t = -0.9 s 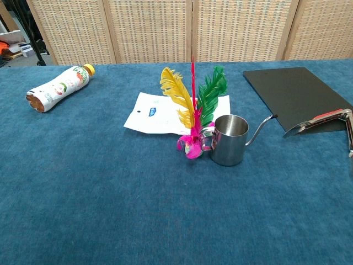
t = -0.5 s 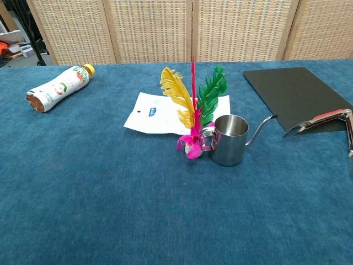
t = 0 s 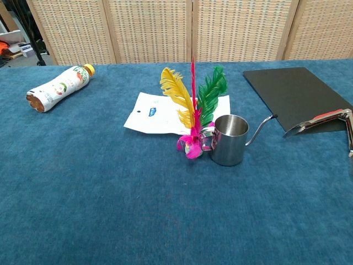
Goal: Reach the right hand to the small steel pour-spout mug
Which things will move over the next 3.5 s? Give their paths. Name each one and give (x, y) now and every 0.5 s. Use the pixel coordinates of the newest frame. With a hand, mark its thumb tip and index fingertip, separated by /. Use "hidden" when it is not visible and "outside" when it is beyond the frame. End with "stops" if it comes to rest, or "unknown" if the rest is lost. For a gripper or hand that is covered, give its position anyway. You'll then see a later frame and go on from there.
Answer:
right robot hand: outside outside outside (290, 146)/(254, 88) (241, 150)/(208, 97) (220, 162)/(187, 112) (218, 162)/(185, 114) (222, 158)/(191, 110)

